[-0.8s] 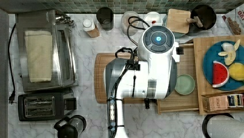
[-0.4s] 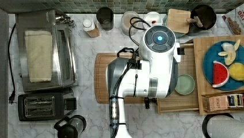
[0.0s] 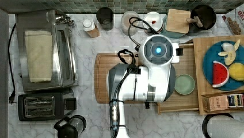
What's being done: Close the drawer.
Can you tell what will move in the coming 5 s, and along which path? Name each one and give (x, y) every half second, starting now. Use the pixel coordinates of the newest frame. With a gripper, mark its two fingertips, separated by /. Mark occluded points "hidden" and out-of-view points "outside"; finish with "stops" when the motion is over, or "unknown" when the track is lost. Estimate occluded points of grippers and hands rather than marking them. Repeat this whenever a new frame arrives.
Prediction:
wooden drawer with black handle: (174, 79) (174, 79) (174, 79) (174, 79) (174, 79) (174, 79) (174, 79) (175, 79) (177, 78) (179, 78) (188, 78)
gripper: (149, 59)/(146, 57) (136, 68)/(133, 67) (124, 69)/(120, 68) (123, 74)/(120, 74) (125, 77)/(122, 77) (126, 81)/(123, 82) (127, 79)/(124, 80) (132, 79)/(129, 80) (140, 84)/(137, 84) (146, 83)/(143, 84) (152, 85)/(149, 86)

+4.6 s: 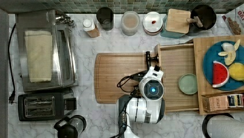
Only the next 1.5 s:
wooden drawer with black handle: (179, 78) (190, 77) (200, 77) (211, 76)
gripper: (146, 83)/(143, 84) (154, 85)/(151, 85) (170, 84)/(167, 84) (180, 81)/(177, 81)

